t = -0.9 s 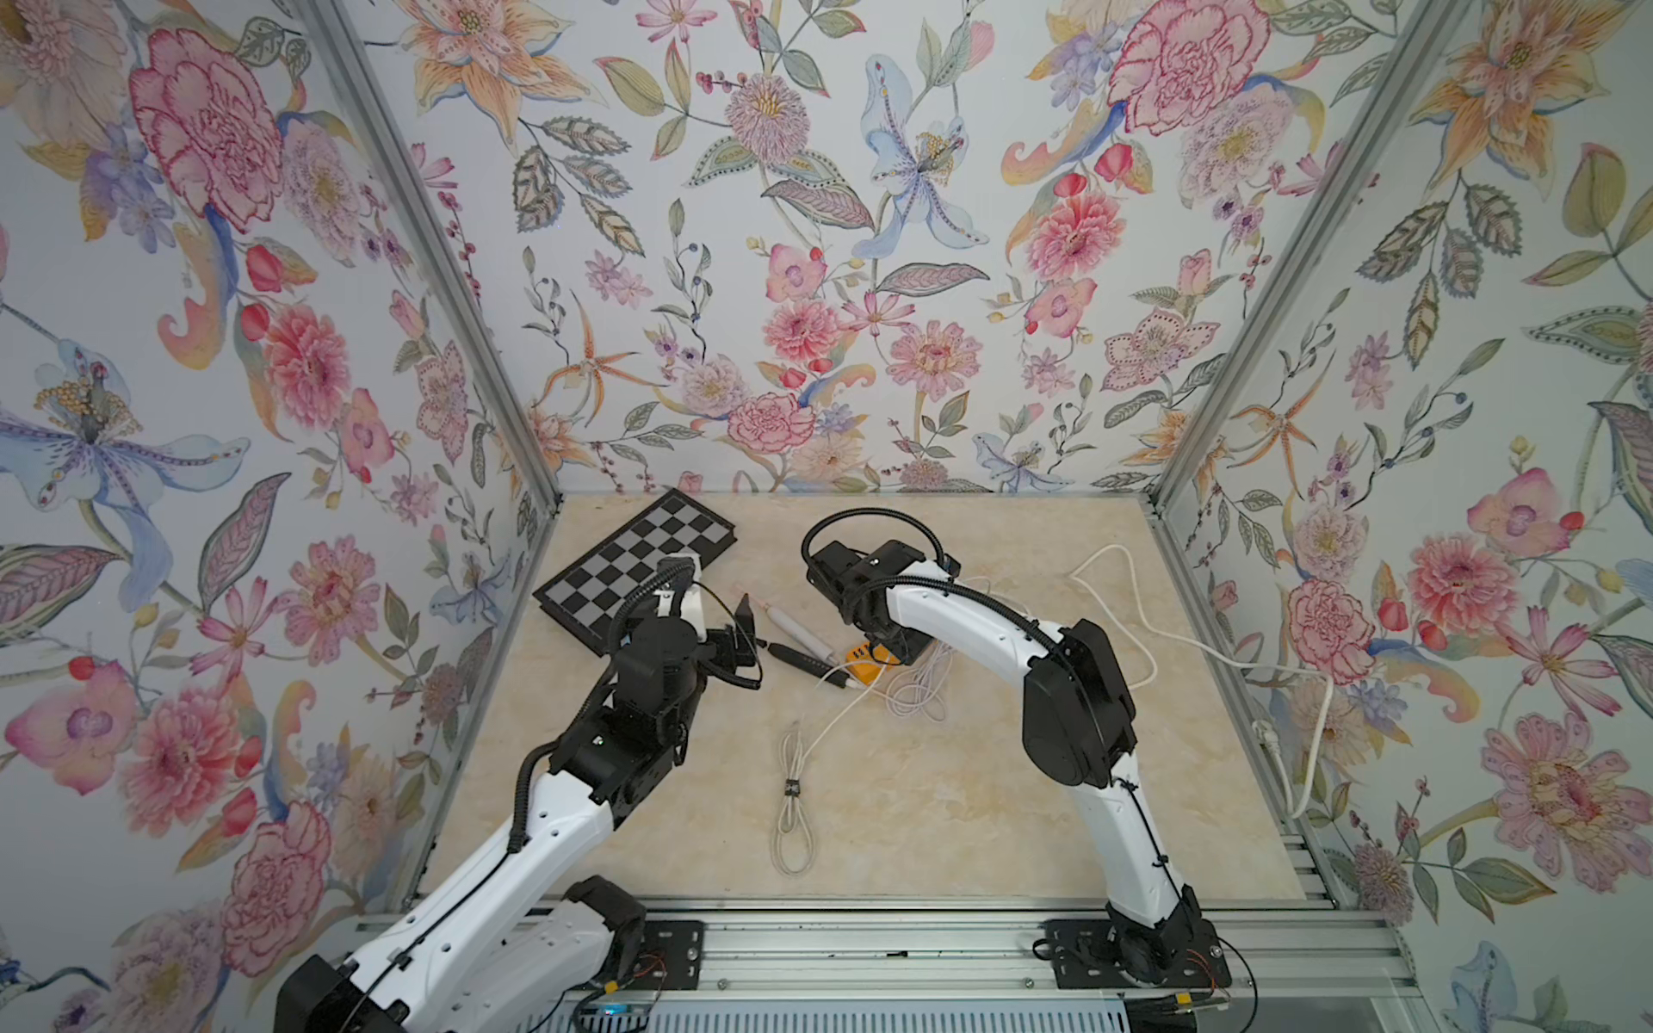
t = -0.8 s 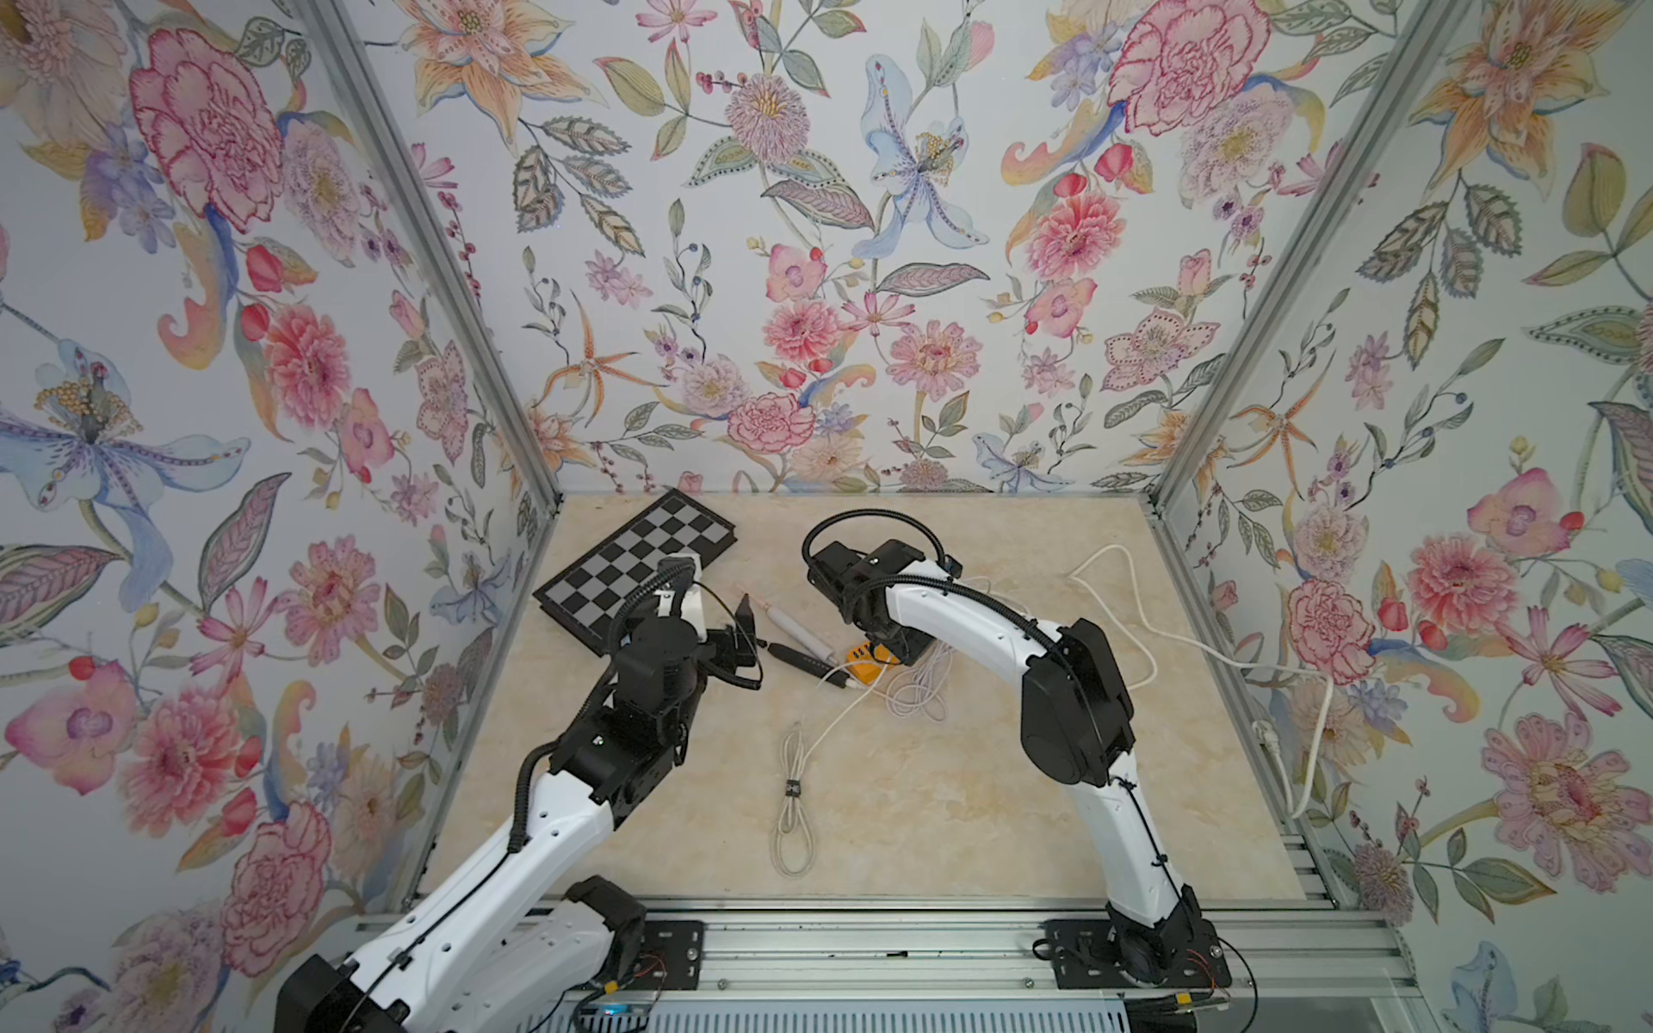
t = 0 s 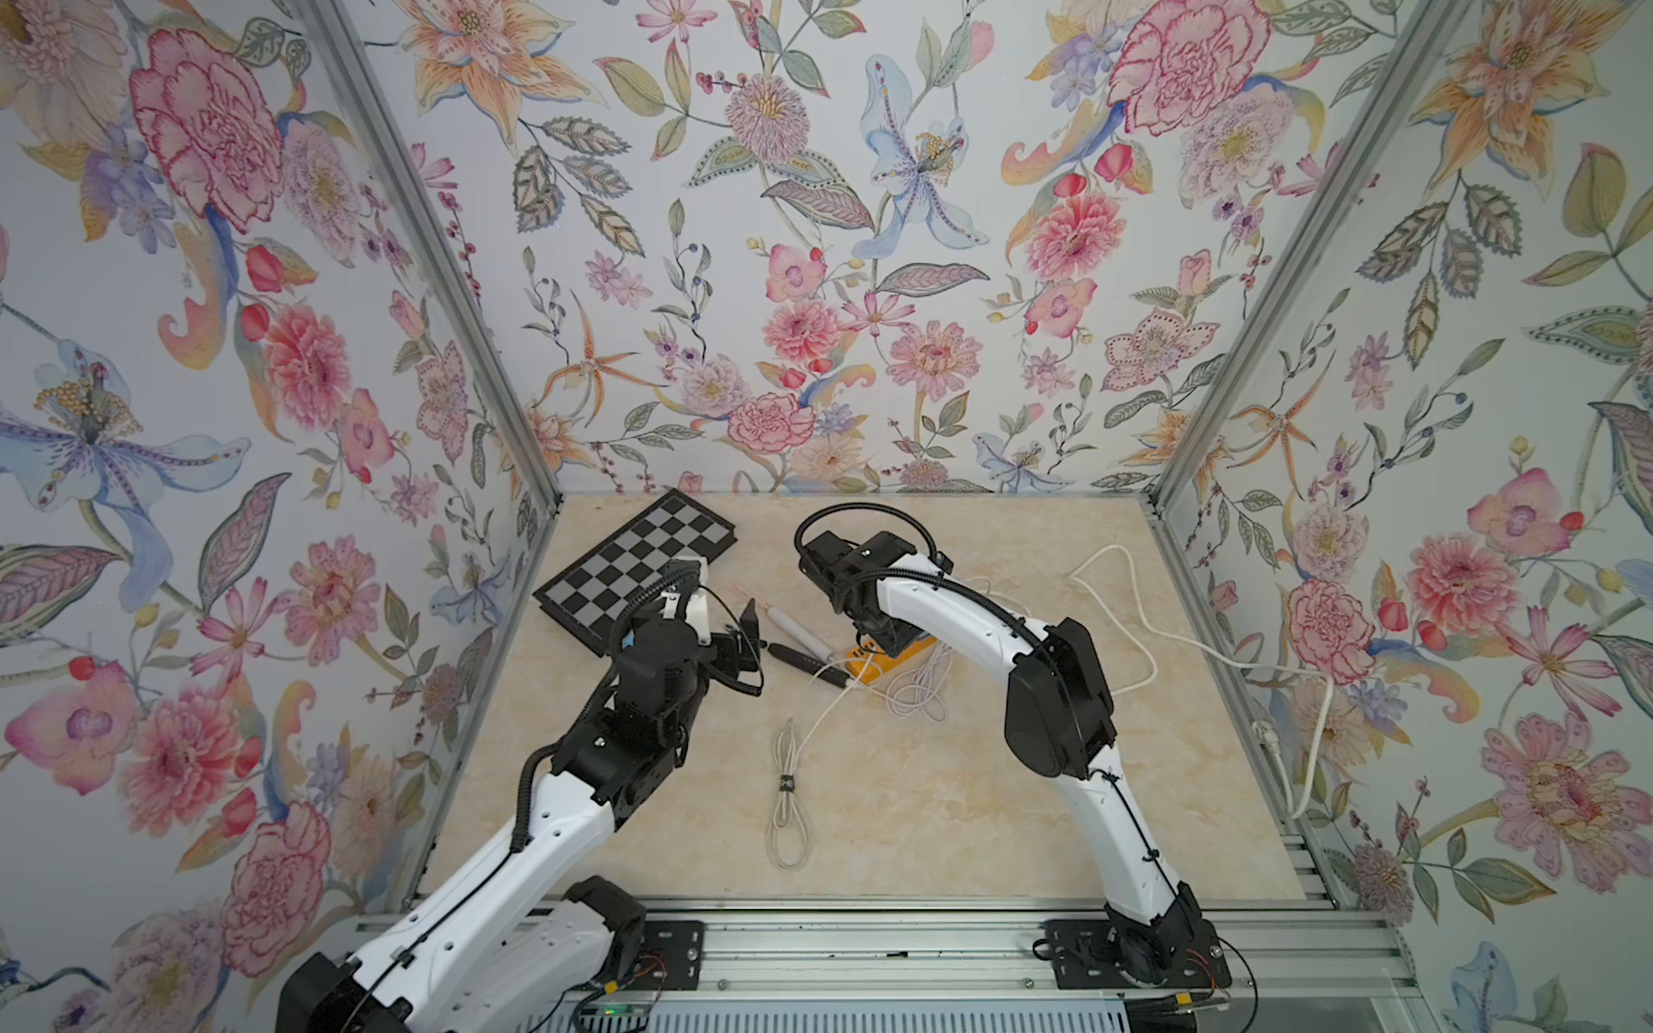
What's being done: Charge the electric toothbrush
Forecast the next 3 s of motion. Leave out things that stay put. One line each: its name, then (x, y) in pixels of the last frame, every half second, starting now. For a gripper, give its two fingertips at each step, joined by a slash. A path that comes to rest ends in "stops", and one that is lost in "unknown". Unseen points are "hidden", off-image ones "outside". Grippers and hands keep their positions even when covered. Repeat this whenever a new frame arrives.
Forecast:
robot's left gripper: (680, 600)/(751, 597) (681, 601)/(753, 599) (683, 601)/(753, 600) (657, 633)/(728, 629) (581, 647)/(652, 635) (585, 639)/(652, 629) (589, 633)/(656, 625)
robot's right gripper: (895, 622)/(905, 633) (898, 628)/(908, 639) (884, 625)/(909, 645) (873, 549)/(945, 562) (1100, 674)/(1166, 701) (1064, 633)/(1127, 644) (1050, 662)/(1113, 666)

